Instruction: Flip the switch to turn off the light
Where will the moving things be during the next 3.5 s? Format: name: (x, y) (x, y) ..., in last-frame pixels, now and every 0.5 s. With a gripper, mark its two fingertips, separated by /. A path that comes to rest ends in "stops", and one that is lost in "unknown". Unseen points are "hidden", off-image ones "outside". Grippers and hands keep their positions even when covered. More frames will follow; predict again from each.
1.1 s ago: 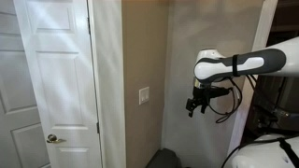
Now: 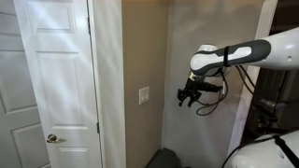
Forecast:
black robot gripper: (180, 106)/(189, 106) (170, 99)/(173, 99) (163, 95)/(164, 95) (156, 93)/(157, 94) (154, 93)/(155, 94) (151, 97)/(152, 98) (149, 97)/(150, 98) (148, 97)/(149, 98)

